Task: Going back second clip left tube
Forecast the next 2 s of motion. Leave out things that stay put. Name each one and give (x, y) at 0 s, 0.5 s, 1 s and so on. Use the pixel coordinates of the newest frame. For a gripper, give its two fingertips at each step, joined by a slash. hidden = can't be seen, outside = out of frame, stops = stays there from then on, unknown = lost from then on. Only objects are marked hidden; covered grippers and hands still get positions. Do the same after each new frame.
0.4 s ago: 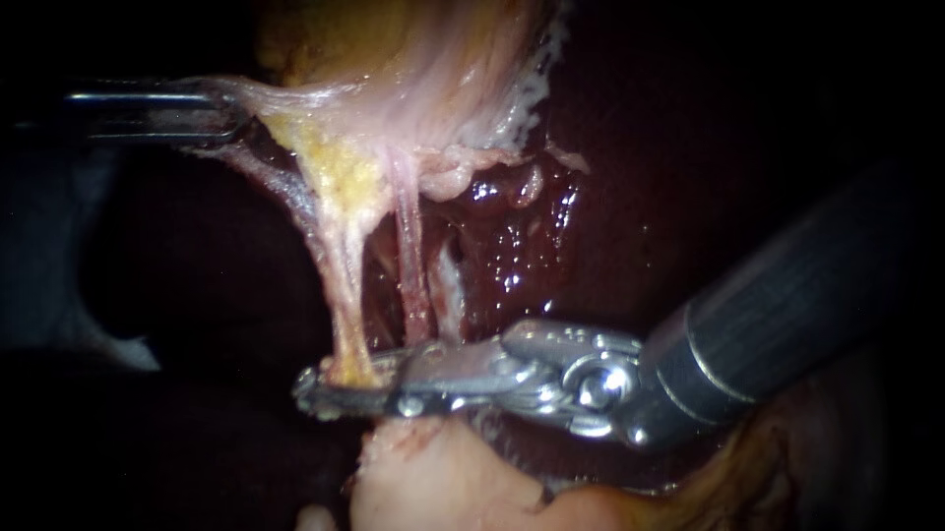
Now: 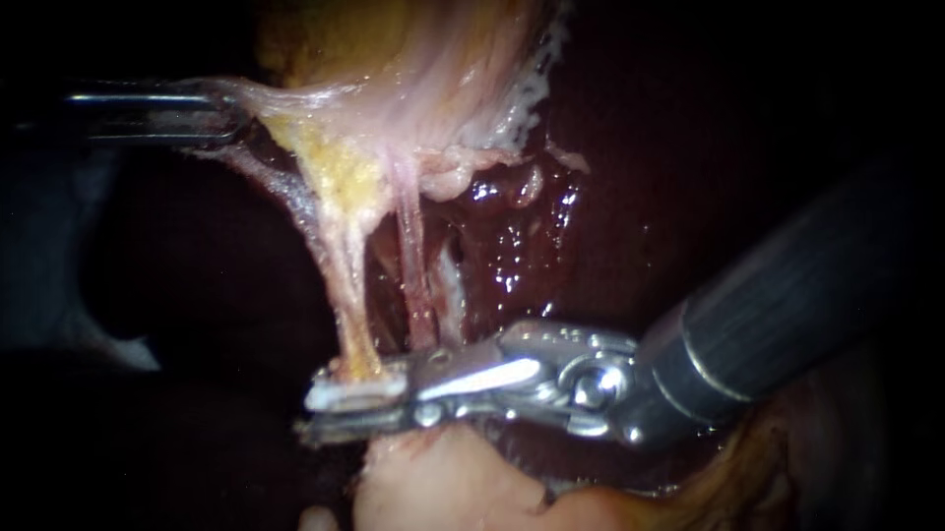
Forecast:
white surgical clip: (356, 391) (358, 370) (359, 355) (359, 356) (366, 357)
left gripper: (247, 105)/(241, 133) (246, 104)/(240, 132) (245, 103)/(239, 131) (253, 105)/(247, 133) (273, 111)/(267, 139)
right gripper: (313, 382)/(298, 432) (347, 338)/(329, 407) (423, 294)/(402, 383) (549, 266)/(549, 361) (573, 255)/(571, 353)

